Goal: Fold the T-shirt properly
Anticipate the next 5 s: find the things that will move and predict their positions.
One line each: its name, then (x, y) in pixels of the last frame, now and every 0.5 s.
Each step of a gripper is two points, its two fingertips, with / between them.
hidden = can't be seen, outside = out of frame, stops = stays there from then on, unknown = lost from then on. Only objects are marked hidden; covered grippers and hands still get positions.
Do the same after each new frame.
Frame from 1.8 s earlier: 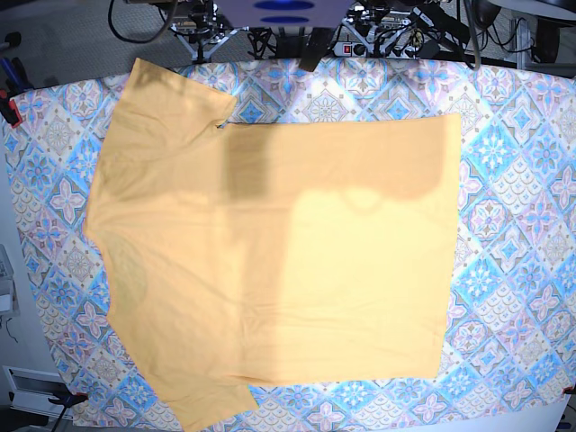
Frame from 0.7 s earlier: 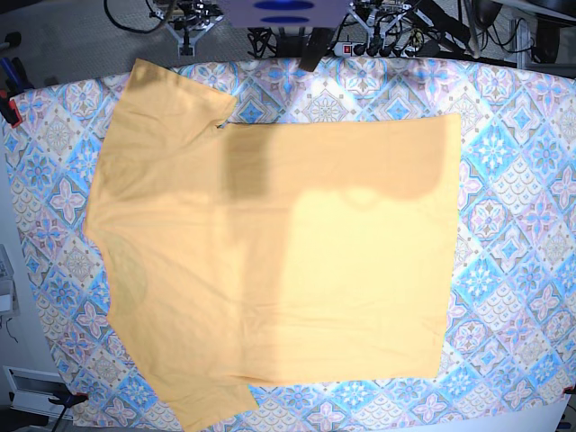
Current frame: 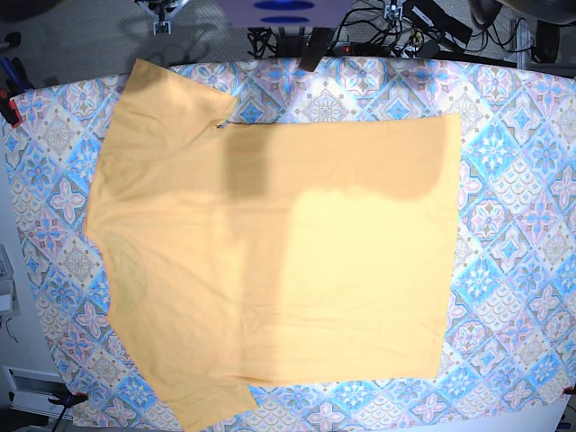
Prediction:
robot's left gripper: outside outside (397, 7)/(396, 7) (407, 25)/(406, 25) (426, 84)/(425, 84) (440, 122)/(440, 123) (431, 116)/(423, 128) (433, 99)/(429, 121) (429, 110)/(427, 132) (428, 125)/(427, 134) (424, 122)/(424, 122)
robot's right gripper: outside (161, 4)/(161, 4) (135, 15)/(135, 15) (124, 30)/(124, 30) (106, 52)/(106, 52) (104, 64)/(104, 64) (104, 70)/(104, 70) (105, 70)/(105, 70) (105, 70)/(104, 70) (105, 70)/(105, 70) (125, 61)/(125, 61)

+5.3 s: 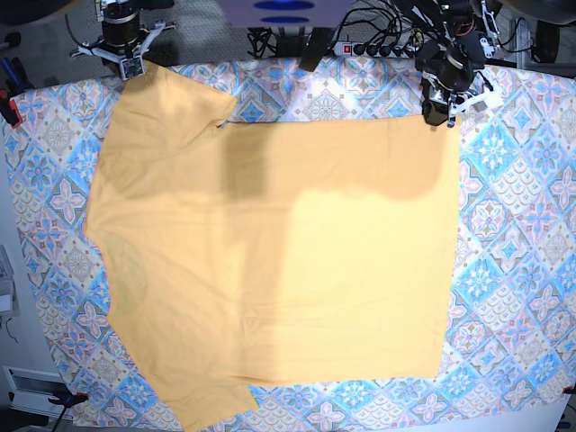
yellow T-shirt: (265, 245) (265, 245) (265, 245) (265, 245) (265, 242) (265, 238) (270, 227) (273, 220) (274, 230) (276, 249) (277, 265)
robot's left gripper: (424, 120)/(424, 121) (424, 121)/(424, 121) (424, 121)/(424, 121) (424, 121)/(424, 121) (424, 121)/(424, 121) (424, 111)/(424, 111) (430, 81)/(430, 81) (438, 89)/(438, 90) (446, 131)/(446, 132) (452, 178)/(452, 178) (447, 204)/(447, 204)
robot's right gripper: (124, 69)/(120, 70) (150, 70)/(132, 74) (157, 52)/(140, 58) (155, 60)/(138, 65) (146, 62)/(141, 63) (145, 47)/(145, 47) (141, 31)/(140, 31) (135, 55)/(135, 55) (118, 99)/(117, 99) (111, 155)/(111, 155) (102, 202)/(101, 202)

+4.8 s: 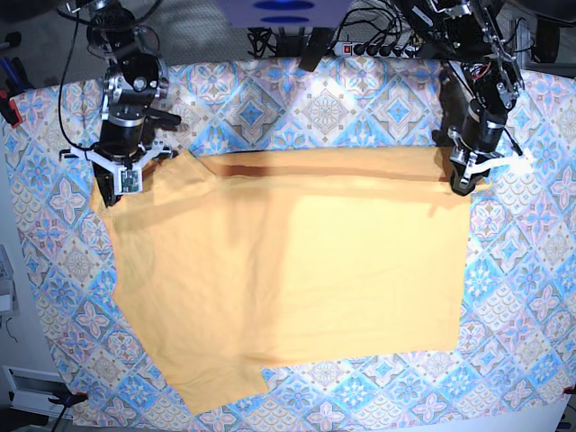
robot's left gripper: (450, 192)/(449, 193) (445, 224)/(445, 224) (442, 228)/(442, 228) (438, 226)/(438, 226) (440, 202)/(433, 216) (441, 174)/(437, 188) (433, 157)/(430, 172) (432, 174)/(431, 186) (428, 164)/(428, 167) (434, 155)/(434, 167) (435, 168)/(435, 180)
robot's right gripper: (106, 195)/(105, 195) (113, 225)/(112, 226) (133, 248)/(133, 248) (127, 261)/(126, 261) (132, 250)/(118, 251) (139, 190)/(125, 191) (139, 177)/(125, 178) (139, 172)/(125, 173) (131, 168)/(118, 169) stops

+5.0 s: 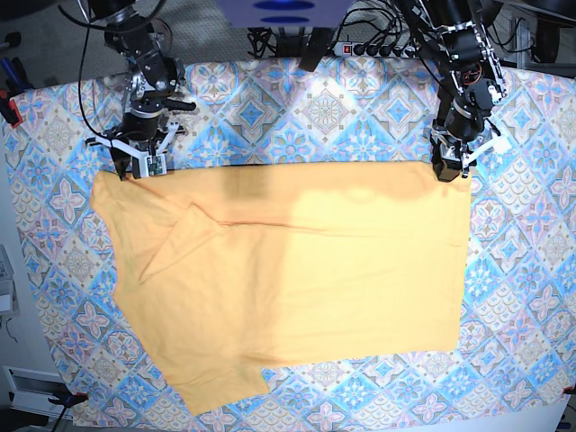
yellow T-shirt: (277, 270) (277, 270) (279, 265) (279, 265) (279, 265) (279, 265) (279, 265) (279, 265) (279, 265) (279, 265) (272, 250)
robot's left gripper: (435, 168)/(435, 180) (434, 178)/(434, 179) (436, 172)/(436, 173) (436, 172)/(436, 173) (436, 171)/(436, 172) (436, 172)/(436, 173) (436, 172)/(436, 173) (436, 172)/(436, 173) (436, 172)/(436, 173) (436, 172)/(436, 173) (435, 158)/(435, 159)
robot's right gripper: (133, 169)/(119, 170) (132, 169)/(118, 170) (119, 162)/(95, 166) (123, 176)/(100, 185) (127, 182)/(104, 193) (126, 186)/(99, 182) (138, 178)/(124, 161) (139, 172)/(129, 153) (138, 187)/(131, 167) (146, 192)/(141, 180) (135, 159)/(135, 158)

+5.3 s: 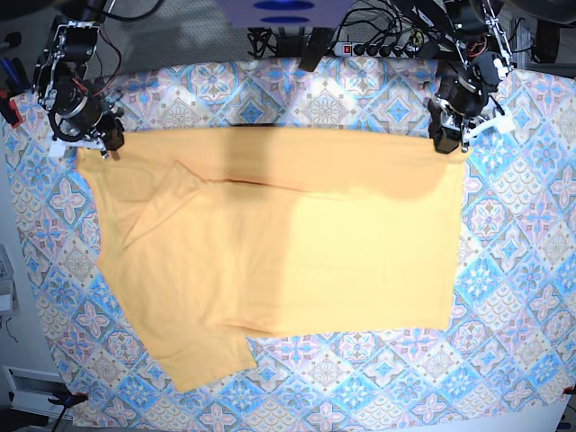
yellow T-shirt: (267, 239) (266, 208) (267, 198) (268, 189) (269, 182) stops
robot's left gripper: (435, 149)/(435, 150) (433, 107)/(433, 108) (433, 86)/(433, 87) (432, 73)/(432, 74) (433, 73)/(433, 77) (430, 68)/(429, 81) (430, 68)/(429, 80) (426, 67)/(425, 79) (422, 47)/(417, 80) (416, 87)/(410, 115) (451, 148)/(440, 176)
robot's right gripper: (125, 138)/(125, 138) (124, 110)/(123, 109) (123, 98)/(123, 97) (122, 87)/(122, 87) (121, 83)/(118, 78) (110, 73)/(105, 63) (101, 59)/(98, 49) (76, 80)/(72, 70) (74, 94)/(70, 83) (68, 114)/(64, 104) (93, 174)/(87, 168)

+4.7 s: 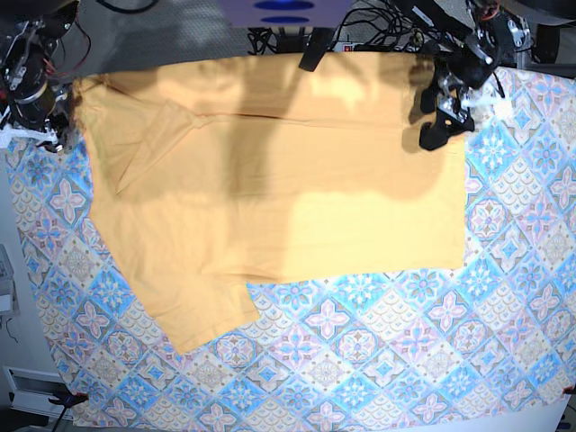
robot's left gripper: (422, 115)/(417, 144) (474, 167)/(462, 195) (492, 218)/(488, 227) (484, 238)/(473, 250) (475, 237)/(463, 247) (463, 229)/(451, 240) (446, 234)/(433, 243) (438, 230)/(437, 230) (438, 222)/(437, 222) stops
robot's right gripper: (71, 142)/(65, 132) (103, 184)/(97, 178) (120, 197)/(112, 193) (129, 215)/(120, 213) (130, 214)/(121, 211) (129, 214)/(120, 211) (130, 213)/(121, 210) (102, 217)/(92, 215) (110, 236)/(90, 231) (119, 256)/(98, 255) (132, 243)/(112, 244)

